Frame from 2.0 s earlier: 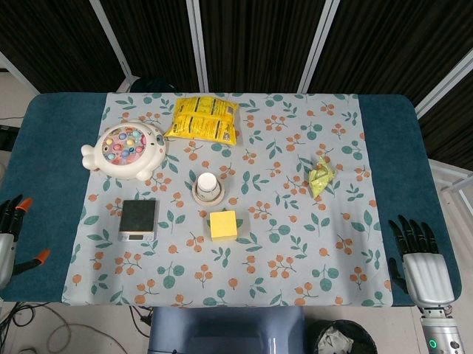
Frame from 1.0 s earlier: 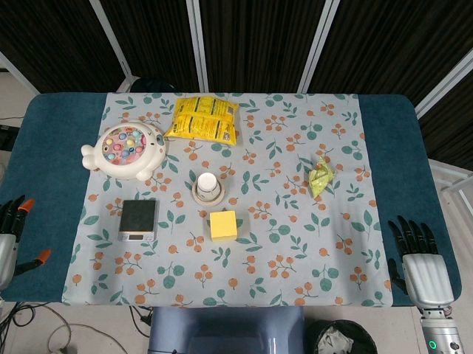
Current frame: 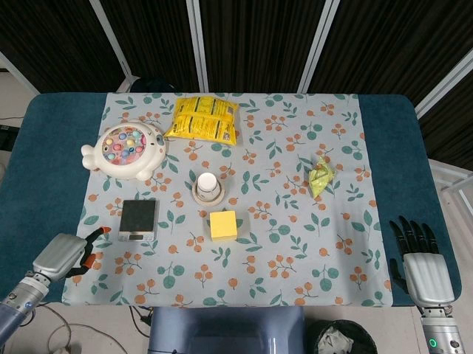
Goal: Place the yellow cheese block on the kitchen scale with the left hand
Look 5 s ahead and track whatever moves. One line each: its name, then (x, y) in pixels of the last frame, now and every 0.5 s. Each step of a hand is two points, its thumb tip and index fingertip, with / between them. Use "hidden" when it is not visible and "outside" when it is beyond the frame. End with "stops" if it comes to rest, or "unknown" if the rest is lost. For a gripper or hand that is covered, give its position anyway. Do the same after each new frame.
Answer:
left hand: (95, 255)/(110, 229) (101, 255)/(116, 235) (102, 256)/(117, 236) (103, 255)/(119, 236) (104, 255)/(120, 235) (106, 256)/(123, 236) (107, 257)/(123, 237) (107, 257)/(123, 237) (108, 254)/(122, 226) (132, 243)/(146, 193) (178, 240)/(193, 192)

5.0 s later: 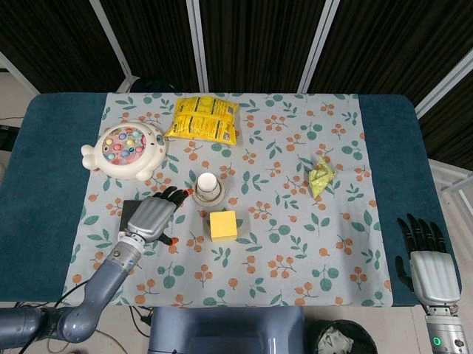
yellow cheese block: (223, 226) (223, 226) (223, 225) (225, 224) (223, 221) (188, 213) (140, 210) (131, 211) (133, 212) (131, 212) (128, 212)
left hand: (178, 240)/(193, 192) (197, 244)/(214, 198) (208, 243)/(224, 203) (216, 239)/(231, 206) (214, 236)/(230, 204) (179, 230)/(194, 197) (131, 226)/(145, 193) (122, 225)/(135, 194) (124, 226)/(138, 195) (122, 226)/(136, 195) (120, 226)/(134, 194)

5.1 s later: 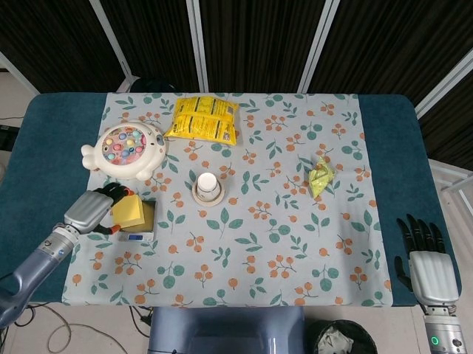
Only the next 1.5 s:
left hand: (120, 226)/(134, 194) (121, 226)/(135, 190) (86, 223)/(90, 180) (48, 238)/(34, 192)

